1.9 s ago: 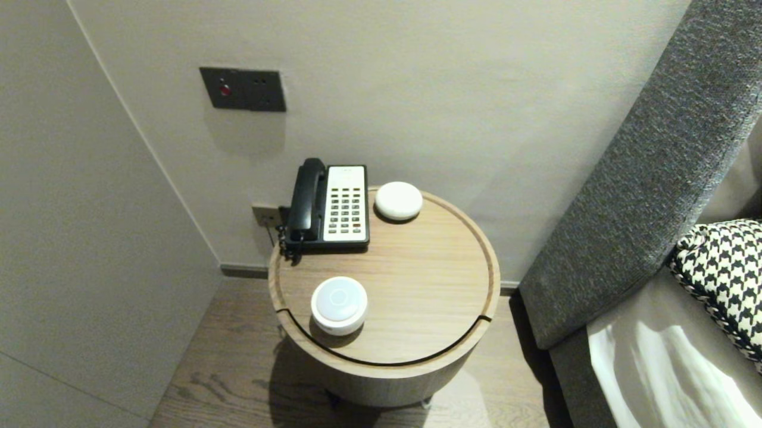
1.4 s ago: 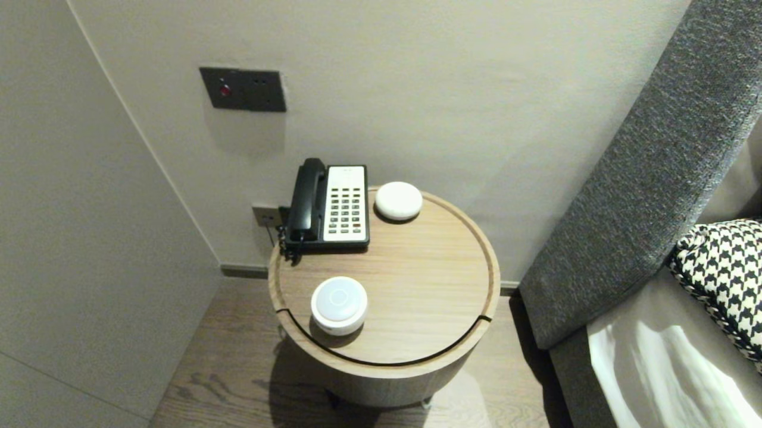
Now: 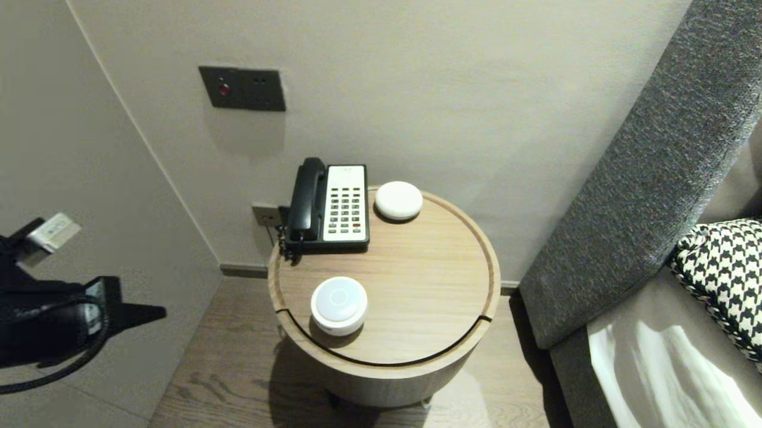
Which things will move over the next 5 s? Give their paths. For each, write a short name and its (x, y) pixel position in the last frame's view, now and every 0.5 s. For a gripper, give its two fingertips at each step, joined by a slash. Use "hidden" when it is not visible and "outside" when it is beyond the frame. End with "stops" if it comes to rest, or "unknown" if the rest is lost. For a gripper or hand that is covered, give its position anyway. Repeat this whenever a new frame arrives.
curved wooden drawer: (383, 340) (383, 340) (383, 340) (383, 340) (383, 342) (383, 347) (383, 358) (383, 374) (383, 388) (383, 399) (383, 410)
robot's left gripper: (167, 316)/(168, 316) (263, 290)/(264, 290) (296, 288)/(297, 288) (302, 308)/(303, 307) (301, 323)/(302, 323) (298, 330)/(298, 330) (297, 342)/(298, 341) (294, 362)/(295, 362) (292, 391)/(293, 391) (290, 417)/(291, 416) outside

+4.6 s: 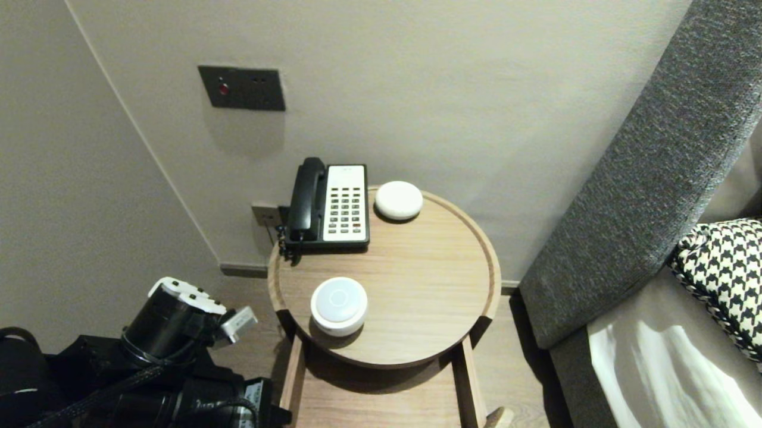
robot's left gripper: (290, 421)/(291, 420) outside outside outside (286, 363)/(287, 363) (288, 298)/(289, 298) (306, 274)/(325, 277) (299, 284)/(351, 289) (302, 297)/(365, 306) (303, 303)/(370, 313) (311, 303)/(377, 313)

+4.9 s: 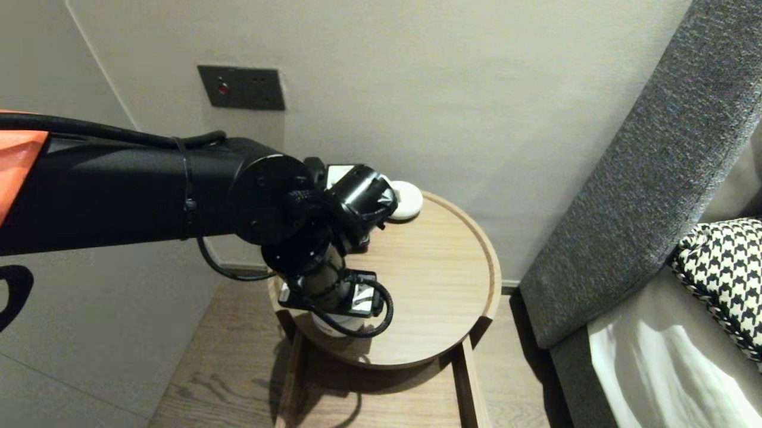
white cylindrical device: (339, 306) (340, 307) (341, 308) (340, 316) (334, 353) (331, 389) (335, 421) hidden hidden hidden hidden
robot's left gripper: (310, 302)/(376, 312) (313, 306)/(379, 315) (320, 307)/(374, 314) (320, 309)/(371, 316) (324, 348)/(383, 361) (311, 403)/(369, 425) outside outside stops

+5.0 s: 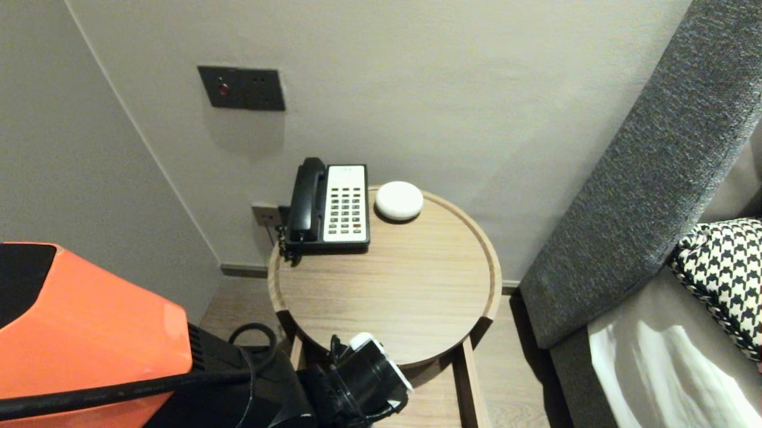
robot's left gripper: outside outside outside (328, 420)/outside (320, 400)/outside (319, 383)/(369, 404) (290, 420)/(292, 421) outside outside outside outside

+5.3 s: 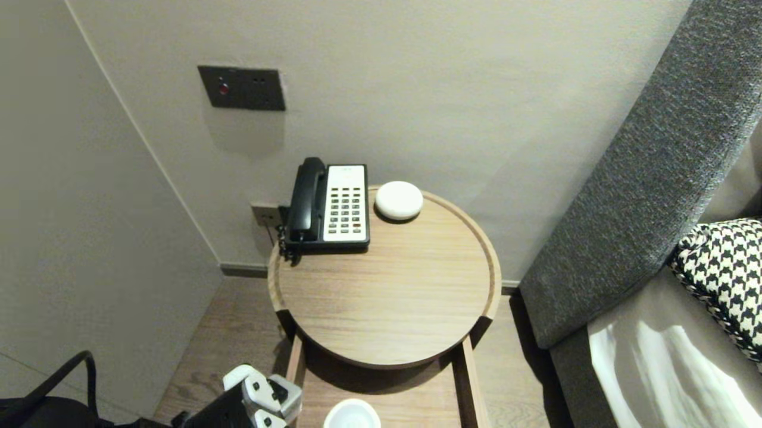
white cylindrical device: (352, 423) (354, 397) (356, 371) (355, 355) hidden hidden hidden hidden hidden hidden hidden
curved wooden drawer: (383, 408) (383, 393) (383, 378) (383, 361) (383, 352) (383, 346) (383, 341) stops
robot's left gripper: outside outside (288, 407)/(289, 408) (289, 378)/(291, 378) (291, 365)/(292, 365) (288, 354)/(290, 353) (289, 346)/(291, 346) (291, 344)/(292, 343) (279, 374)/(281, 374) (215, 410)/(216, 410) (76, 380)/(78, 380)

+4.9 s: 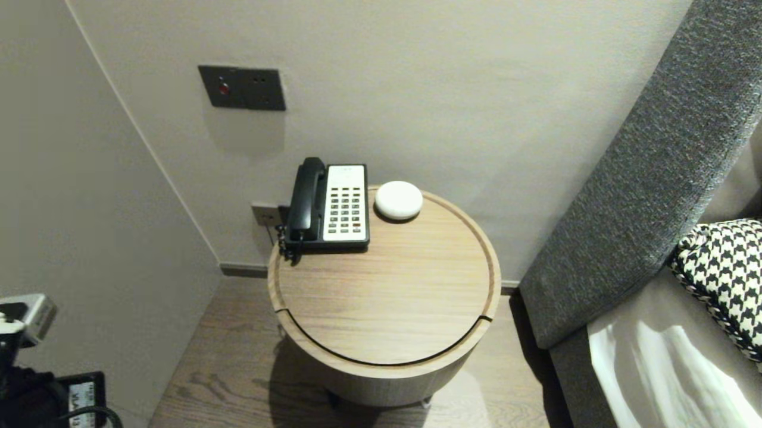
robot's left gripper: (93, 385)/(94, 385) outside outside outside outside outside outside outside outside outside outside

